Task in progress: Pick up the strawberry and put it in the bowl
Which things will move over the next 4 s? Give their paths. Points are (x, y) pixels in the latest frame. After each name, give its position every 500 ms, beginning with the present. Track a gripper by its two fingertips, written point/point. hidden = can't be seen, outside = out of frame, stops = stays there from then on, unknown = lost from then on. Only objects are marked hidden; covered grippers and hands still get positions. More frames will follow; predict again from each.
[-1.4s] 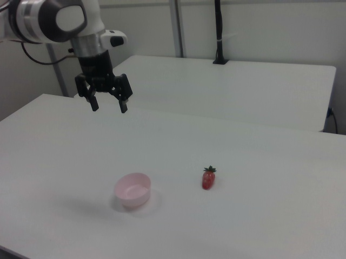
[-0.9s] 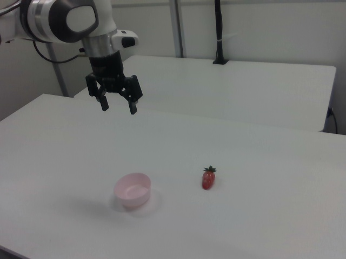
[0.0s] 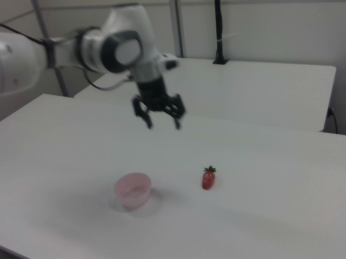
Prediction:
red strawberry: (209, 179) (208, 179) (207, 179) (193, 174) (160, 163) (128, 152) (129, 165) (131, 179) (132, 192)
black robot gripper: (150, 128)/(178, 129) (169, 149)/(192, 150) (189, 170)/(206, 170) (186, 177)/(200, 177) (154, 167)/(168, 167) (122, 156)/(135, 157) (112, 143)/(129, 145) (102, 129)/(123, 133) (92, 117)/(118, 121)

